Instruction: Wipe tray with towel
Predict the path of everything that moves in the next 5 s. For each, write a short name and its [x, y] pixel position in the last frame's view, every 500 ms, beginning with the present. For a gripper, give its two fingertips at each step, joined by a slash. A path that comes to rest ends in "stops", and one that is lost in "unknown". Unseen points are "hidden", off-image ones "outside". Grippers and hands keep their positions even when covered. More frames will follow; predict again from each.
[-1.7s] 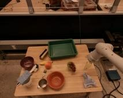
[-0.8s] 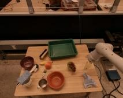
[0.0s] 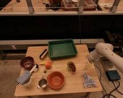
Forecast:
blue-grey towel: [89, 82] [89, 82] [89, 82] [89, 82] [89, 82] [89, 80] [90, 73] [91, 62] [85, 51] [83, 49] [81, 48]
robot's right gripper: [84, 68]/[85, 57] [84, 68]/[85, 57] [86, 70]/[87, 60] [89, 77]/[90, 66] [87, 82]/[88, 71] [86, 83]/[87, 76] [88, 76]/[88, 75] [89, 60]/[89, 59] [81, 49]/[81, 48] [79, 47]/[79, 47] [79, 47]/[79, 47]

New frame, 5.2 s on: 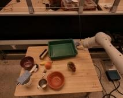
blue-grey towel: [79, 46] [72, 44] [68, 44] [66, 47] [65, 49] [65, 50] [64, 49] [65, 50] [67, 51] [68, 50] [67, 48]
robot's right gripper: [77, 46]/[78, 45] [70, 43]/[70, 42] [67, 44]/[67, 43] [65, 48]/[65, 47] [63, 50]/[63, 50] [62, 48]/[62, 47] [62, 49]/[62, 48] [63, 49]/[63, 49] [66, 51]/[66, 51] [66, 51]/[66, 50] [65, 48]/[65, 47]

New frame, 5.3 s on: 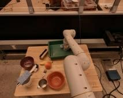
blue-grey towel: [66, 47] [61, 48] [58, 50] [61, 52] [65, 51] [66, 49] [67, 47] [62, 47] [58, 50] [61, 52] [65, 51]
robot's right gripper: [64, 48]/[64, 47] [60, 48]/[59, 48] [55, 50]/[55, 50] [58, 52]/[58, 51] [62, 52]/[62, 51] [67, 50]/[67, 49] [65, 46]/[65, 46] [60, 47]/[60, 47] [55, 50]/[55, 49] [58, 52]/[58, 52] [64, 51]/[64, 51]

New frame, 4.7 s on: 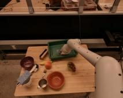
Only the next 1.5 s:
blue-grey towel: [63, 52] [67, 51] [65, 48] [61, 48]
robot's right gripper: [61, 52]/[60, 52] [65, 50]/[65, 49] [65, 47]/[65, 47] [58, 47]/[58, 47]

